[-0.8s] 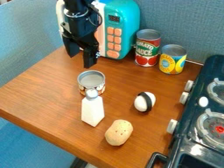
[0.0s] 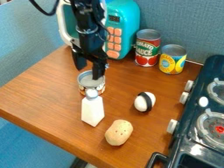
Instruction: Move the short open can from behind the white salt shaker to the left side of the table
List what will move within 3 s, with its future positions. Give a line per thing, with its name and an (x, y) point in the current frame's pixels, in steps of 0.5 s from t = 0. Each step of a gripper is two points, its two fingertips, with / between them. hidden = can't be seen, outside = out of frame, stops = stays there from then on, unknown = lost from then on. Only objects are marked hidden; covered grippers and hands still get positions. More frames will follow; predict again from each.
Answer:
short open mushroom can: (91, 83) (91, 83) (90, 82) (74, 79) (55, 76) (51, 76) (52, 76)
black robot gripper: (81, 69)/(96, 79) (87, 78)/(103, 87) (86, 80)/(102, 90) (68, 78)/(83, 88) (45, 75)/(61, 85) (45, 70)/(62, 78) (49, 65)/(68, 73)

